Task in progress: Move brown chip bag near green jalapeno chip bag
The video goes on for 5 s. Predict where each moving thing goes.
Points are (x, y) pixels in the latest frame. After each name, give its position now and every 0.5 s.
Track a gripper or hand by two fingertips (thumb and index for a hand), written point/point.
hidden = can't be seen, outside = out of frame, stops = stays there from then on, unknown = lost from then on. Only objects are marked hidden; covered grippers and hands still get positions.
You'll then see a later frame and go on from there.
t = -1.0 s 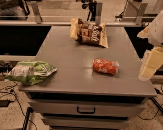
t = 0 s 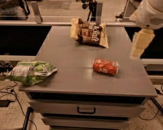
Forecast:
brown chip bag: (89, 33) (89, 33) (89, 33) (89, 33) (89, 33) (87, 34) (86, 34) (86, 34) (84, 31) (79, 23) (72, 22)
robot gripper: (134, 58)/(131, 19) (121, 40)/(122, 7) (109, 34)/(113, 5) (101, 35)/(105, 10) (96, 40)/(100, 19) (91, 43)/(95, 25) (89, 44)/(93, 29) (90, 43)/(92, 30) (89, 38)/(91, 26) (86, 32)/(88, 18) (80, 31)/(82, 17)
human hand: outside outside outside outside outside outside (13, 3)/(12, 5) (13, 2)/(11, 4) (17, 10)/(13, 9) (16, 10)/(12, 11) outside

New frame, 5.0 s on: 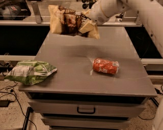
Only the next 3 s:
brown chip bag: (72, 22) (59, 31) (52, 38) (50, 41) (50, 45) (50, 47) (50, 47)
robot gripper: (80, 31)/(82, 17) (68, 38)/(68, 23) (61, 44)/(59, 29) (60, 46)/(58, 32) (60, 51)/(56, 33) (61, 55)/(56, 31) (64, 54)/(58, 26)

